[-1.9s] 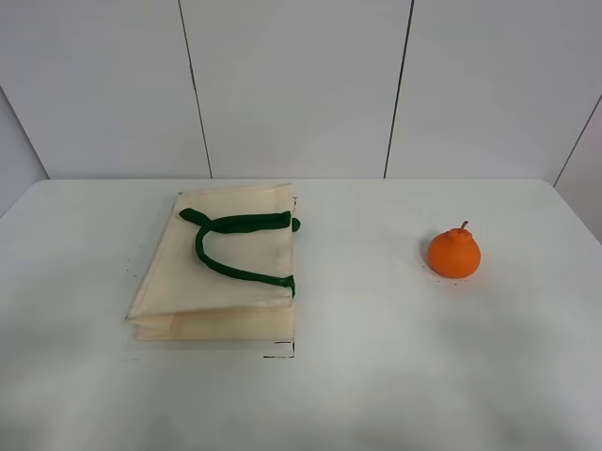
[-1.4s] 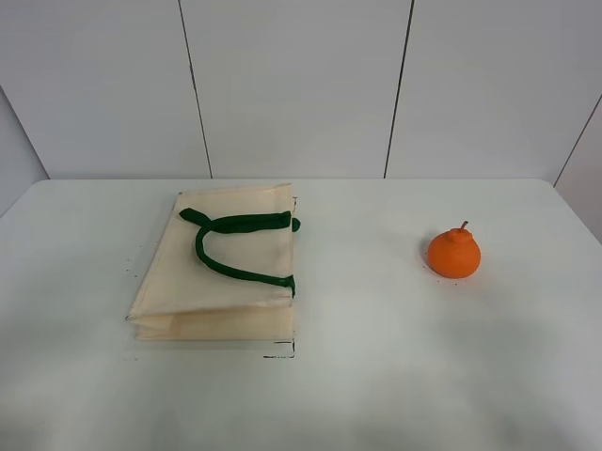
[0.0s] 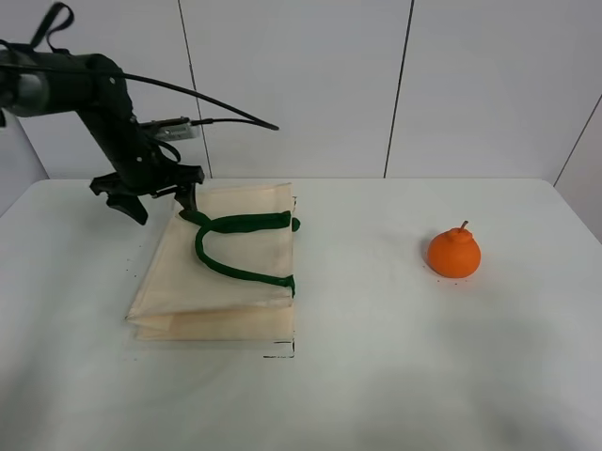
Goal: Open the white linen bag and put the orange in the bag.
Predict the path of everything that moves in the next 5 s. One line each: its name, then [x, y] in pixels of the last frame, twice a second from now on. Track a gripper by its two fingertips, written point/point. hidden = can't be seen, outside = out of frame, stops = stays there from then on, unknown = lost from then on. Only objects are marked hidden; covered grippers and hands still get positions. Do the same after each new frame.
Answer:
white linen bag with green handles: [222, 264] [222, 264] [222, 264] [222, 261] [224, 247] [225, 233] stops
orange with stem: [453, 254] [453, 254] [453, 254] [453, 254] [453, 254] [453, 254] [453, 254] [452, 243] [448, 218] [439, 193] [311, 142]
left gripper: [143, 225]/[193, 213] [166, 249]/[214, 243] [187, 263]/[219, 260] [197, 246]/[202, 244] [180, 167]/[187, 165] [162, 89]/[172, 87] [156, 63]/[167, 60] stops
right gripper: outside outside outside outside outside outside outside [456, 208]/[511, 209] [449, 199]/[487, 196] [437, 189]/[459, 182] [312, 139]/[333, 134]

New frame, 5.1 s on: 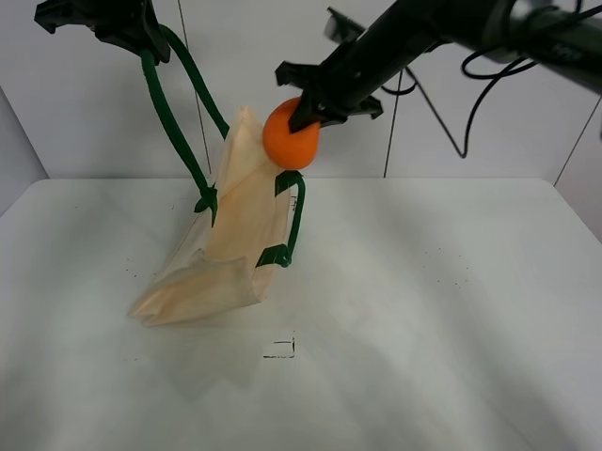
white linen bag with green handles: [228, 230] [226, 232] [229, 235] [229, 235] [229, 235] [229, 235] [229, 235] [229, 235] [229, 238] [229, 249] [230, 260]
orange with stem: [291, 134] [233, 207] [220, 251] [221, 252] [221, 252] [221, 252] [221, 252] [221, 252] [221, 252] hidden hidden
left gripper: [156, 65]/[167, 62] [156, 65]/[168, 62] [157, 66]/[168, 63] [156, 65]/[167, 62] [156, 65]/[167, 62] [156, 65]/[167, 62] [156, 65]/[167, 62] [156, 65]/[167, 62] [161, 76]/[175, 73] [182, 124]/[207, 120] [203, 173]/[239, 167]
right gripper: [292, 132]/[313, 126] [238, 197]/[270, 191] [263, 202]/[317, 195] [351, 184]/[406, 176] [429, 171]/[485, 168] [434, 168]/[490, 168] outside outside outside outside outside

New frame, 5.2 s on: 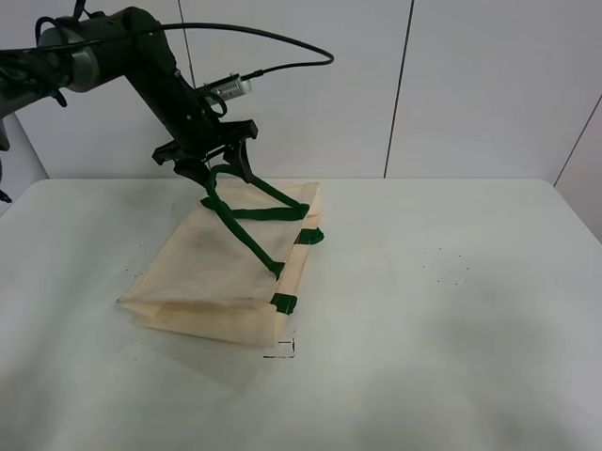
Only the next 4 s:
left gripper: [210, 188]/[249, 182] [159, 188]/[202, 184] [94, 201]/[142, 196] [36, 226]/[94, 219] outside outside outside outside outside

